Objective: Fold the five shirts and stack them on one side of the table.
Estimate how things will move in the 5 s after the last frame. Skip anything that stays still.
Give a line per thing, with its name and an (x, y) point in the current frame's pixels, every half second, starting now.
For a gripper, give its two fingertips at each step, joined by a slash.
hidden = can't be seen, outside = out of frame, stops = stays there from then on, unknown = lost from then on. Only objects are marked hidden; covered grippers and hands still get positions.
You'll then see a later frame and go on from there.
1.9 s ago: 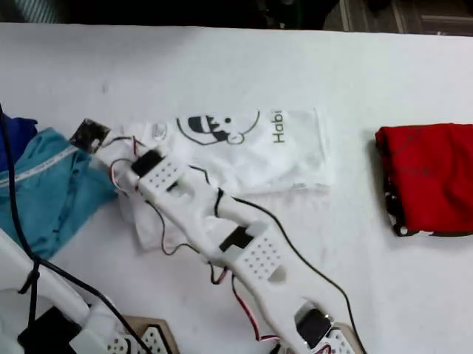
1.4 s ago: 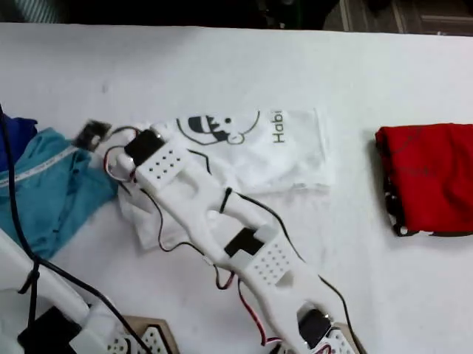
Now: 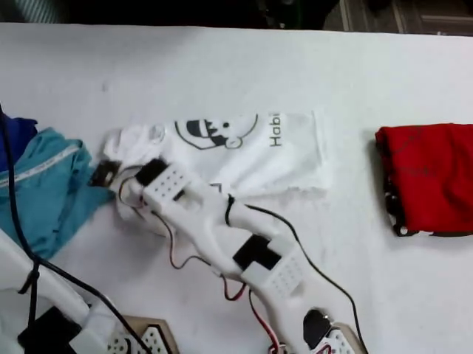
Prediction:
white printed shirt: (210, 164) (214, 158) (217, 154) (217, 154) (217, 154) (217, 154) (217, 155) (217, 155) (217, 155) (217, 155) (243, 157)
right gripper: (151, 217)/(156, 212) (158, 177)/(164, 172) (162, 149)/(173, 143) (154, 153)/(172, 142) (142, 162)/(159, 150) (150, 155)/(165, 145) (182, 151)/(199, 142) (224, 149)/(246, 141) (266, 148)/(295, 143) (289, 154)/(318, 150) (325, 155)/(340, 154)

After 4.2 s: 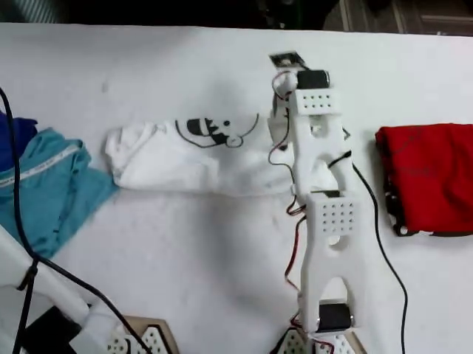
white printed shirt: (217, 155) (217, 155) (260, 158) (259, 153) (241, 155) (223, 156) (213, 157) (209, 160) (210, 160) (210, 160) (221, 166)
right gripper: (282, 148)/(315, 144) (293, 159)/(320, 155) (346, 153)/(354, 154) (309, 113)/(316, 111) (263, 126)/(271, 122) (216, 138)/(225, 133) (214, 144)/(236, 133) (133, 206)/(152, 193) (190, 157)/(211, 145) (204, 184)/(234, 170) (230, 187)/(257, 173)

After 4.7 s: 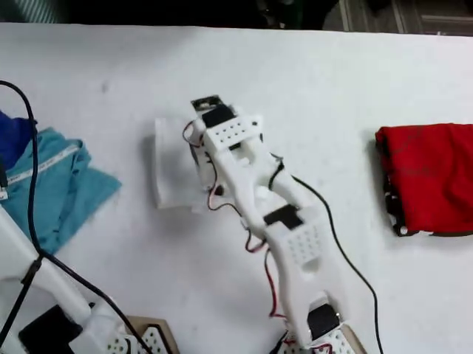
white printed shirt: (210, 160) (228, 169) (246, 179) (258, 178) (260, 169) (260, 170) (261, 169) (262, 168) (271, 167) (314, 160) (387, 147)
right gripper: (210, 195)/(244, 179) (243, 181)/(266, 170) (276, 168)/(289, 160) (295, 152)/(306, 145) (294, 135)/(316, 126) (276, 133)/(310, 127) (252, 146)/(290, 144) (259, 154)/(284, 155) (272, 159)/(288, 160) (317, 151)/(328, 150) (388, 136)/(399, 135)

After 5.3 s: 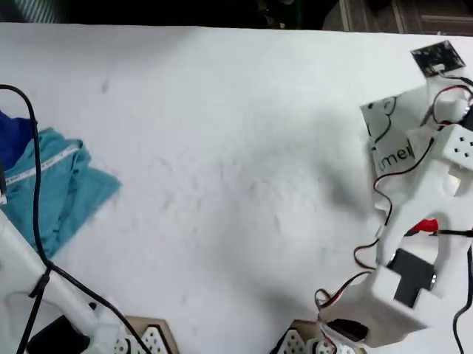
white printed shirt: (415, 150) (432, 153) (430, 161) stops
teal shirt: (50, 192) (50, 192) (50, 192) (50, 192) (50, 192) (50, 192) (50, 192) (51, 189) (51, 153) (68, 114) (114, 139)
left gripper: (4, 190)/(1, 192) (4, 190)/(1, 192) (4, 190)/(1, 192) (4, 190)/(1, 192) (4, 190)/(1, 192) (47, 215)/(35, 208) (58, 211)/(28, 190) (49, 191)/(30, 178) (34, 142)/(29, 139) (43, 103)/(38, 99) (86, 129)/(81, 124)
right gripper: (416, 137)/(427, 138) (439, 140)/(450, 142) (436, 139)/(460, 143) (425, 155)/(456, 159) (410, 181)/(443, 184) (384, 181)/(409, 181) (364, 210)/(386, 207) (359, 221)/(377, 219) (358, 224)/(375, 222) stops

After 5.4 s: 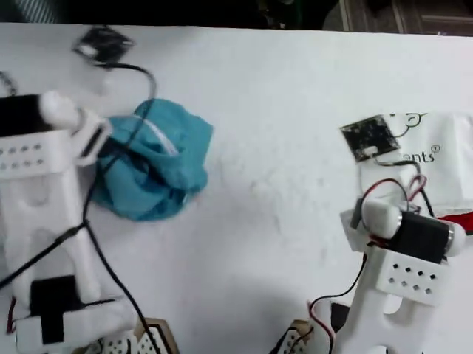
teal shirt: (150, 160) (104, 170) (78, 188) (75, 191) (72, 193) (71, 191) (100, 177) (148, 158) (188, 143) (199, 147) (188, 131)
left gripper: (120, 149)/(115, 144) (4, 164)/(0, 161) outside outside outside outside (33, 200)/(30, 195) (50, 191)/(44, 183) (74, 173)/(60, 164) (71, 152)/(45, 148) (48, 144)/(27, 144)
right gripper: (353, 224)/(370, 221) (292, 223)/(310, 215) (227, 192)/(248, 182) (176, 202)/(201, 188) (139, 213)/(165, 195) (144, 204)/(156, 193) (180, 142)/(186, 136) (223, 81)/(229, 74) (244, 46)/(251, 39) (226, 48)/(234, 41) (207, 25)/(216, 18)

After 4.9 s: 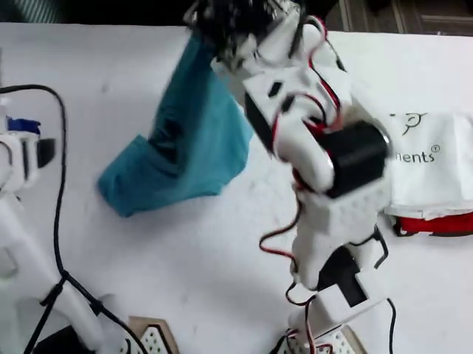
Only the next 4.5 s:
teal shirt: (188, 140) (175, 147) (169, 181) (176, 199) (183, 198) (184, 198) (187, 193) (177, 164) (224, 154) (260, 166)
left gripper: (55, 147)/(32, 145) (39, 142)/(21, 143) (54, 148)/(33, 147) (105, 179)/(80, 168) (173, 222)/(145, 199) (196, 232)/(174, 215) (180, 211)/(171, 203) (136, 172)/(131, 165) (103, 172)/(85, 160) (149, 182)/(121, 165)
right gripper: (204, 38)/(212, 30) (146, 12)/(155, 5) (156, 47)/(163, 41) (231, 90)/(236, 84) (264, 101)/(267, 95) (263, 102)/(267, 96) (268, 103)/(272, 97) (289, 72)/(294, 65) (303, 57)/(309, 51) (315, 78)/(320, 72)

